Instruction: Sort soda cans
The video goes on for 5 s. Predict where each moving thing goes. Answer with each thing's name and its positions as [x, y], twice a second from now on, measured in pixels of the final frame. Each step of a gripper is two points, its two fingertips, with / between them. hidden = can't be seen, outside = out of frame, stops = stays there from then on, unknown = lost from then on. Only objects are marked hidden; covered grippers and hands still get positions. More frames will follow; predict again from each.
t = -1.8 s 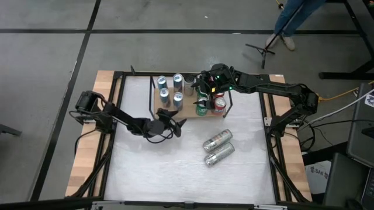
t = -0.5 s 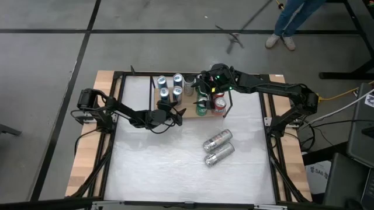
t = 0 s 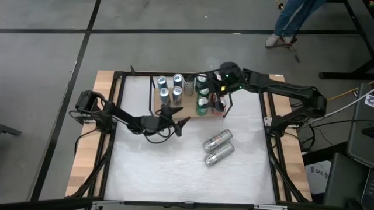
robot's left gripper: [183, 108]/[190, 117] [184, 112]/[190, 122] [184, 113]/[190, 122] [186, 116]/[191, 126] stops
robot's right gripper: [200, 105]/[198, 90] [208, 125]/[204, 109] [222, 141]/[219, 125] [229, 157]/[227, 141] [228, 160]/[225, 144] [228, 156]/[225, 140] [228, 159]/[224, 144] [229, 158]/[225, 144] [228, 155]/[226, 146] [230, 161]/[228, 152] [228, 163]/[226, 154]

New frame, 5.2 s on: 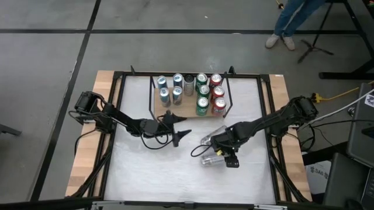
tall silver can: [217, 159] [212, 153] [207, 149] [202, 143] [199, 140] [198, 140] [196, 139] [192, 135] [189, 132] stops
robot's left gripper: [188, 119]/[191, 130] [188, 134]/[189, 146] [185, 137]/[187, 148] [182, 134]/[185, 145] [181, 131]/[186, 142] [181, 129]/[186, 140] [184, 127]/[188, 137] [186, 127]/[189, 139] [190, 126]/[193, 139] stops
robot's right gripper: [227, 163]/[226, 153] [220, 157]/[221, 148] [214, 153]/[216, 145] [207, 148]/[210, 140] [203, 145]/[207, 138] [200, 144]/[204, 137] [200, 141]/[204, 134] [197, 137]/[204, 134] [191, 133]/[199, 133] stops

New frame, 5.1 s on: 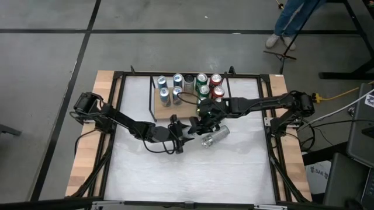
tall silver can: [188, 132] [188, 132] [188, 132] [188, 133] [188, 137] [190, 138] [193, 139] stops
robot's left gripper: [192, 127]/[194, 137] [192, 128]/[194, 137] [192, 128]/[194, 137] [192, 128]/[194, 138] [193, 131]/[194, 140] [194, 140]/[194, 149] [197, 139]/[196, 146] [198, 138]/[196, 145] stops
robot's right gripper: [189, 133]/[196, 134] [189, 133]/[196, 134] [189, 132]/[196, 133] [187, 131]/[197, 132] [191, 133]/[196, 126] [200, 136]/[194, 122] [204, 145]/[195, 130] [204, 143]/[195, 129] [203, 144]/[194, 129] [200, 142]/[193, 129] [199, 140]/[193, 130]

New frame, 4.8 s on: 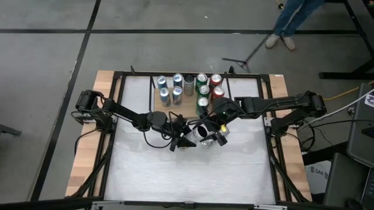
tall silver can: [194, 136] [194, 136] [194, 136] [195, 132] [195, 128] [191, 116] [189, 108] [190, 102] [190, 99] stops
robot's left gripper: [199, 137]/[196, 144] [200, 134]/[197, 142] [199, 131]/[197, 142] [194, 135]/[194, 146] [187, 145]/[187, 157] [188, 142]/[188, 154] [188, 142]/[188, 154] [188, 141]/[188, 153] [188, 140]/[189, 152] stops
robot's right gripper: [199, 140]/[193, 130] [199, 140]/[193, 130] [200, 140]/[195, 130] [202, 135]/[198, 125] [201, 130]/[198, 119] [190, 118]/[189, 108] [189, 110]/[190, 101] [191, 104]/[191, 95] [192, 100]/[192, 91] stops

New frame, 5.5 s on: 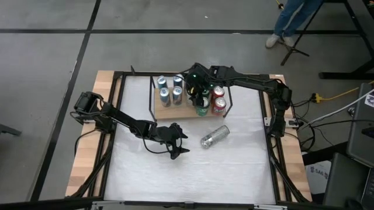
robot's left gripper: [188, 138]/[190, 151] [188, 138]/[190, 150] [188, 138]/[190, 150] [188, 138]/[190, 150] [188, 138]/[190, 150] [188, 138]/[190, 150] [188, 138]/[190, 150] [189, 138]/[190, 150] [191, 133]/[194, 146] [196, 131]/[200, 143] [208, 132]/[213, 144]
robot's right gripper: [189, 99]/[190, 88] [189, 98]/[190, 85] [189, 95]/[190, 82] [193, 120]/[191, 107] [193, 111]/[193, 98] [192, 108]/[191, 96] [199, 121]/[196, 107] [214, 133]/[213, 119] [226, 146]/[229, 132] [231, 144]/[235, 132] [233, 146]/[236, 133]

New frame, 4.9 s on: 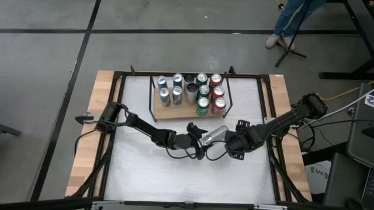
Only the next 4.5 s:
robot's left gripper: [208, 132]/[213, 145] [206, 132]/[212, 144] [205, 132]/[211, 144] [205, 134]/[211, 146] [208, 135]/[213, 147] [210, 134]/[214, 143] [210, 136]/[213, 143] [213, 137]/[216, 144] stops
robot's right gripper: [233, 146]/[236, 133] [231, 145]/[233, 132] [228, 145]/[230, 131] [227, 145]/[229, 132] [227, 144]/[229, 131] [227, 145]/[229, 131] [231, 143]/[233, 129] [238, 134]/[243, 122] [237, 133]/[243, 121] [233, 136]/[238, 124]

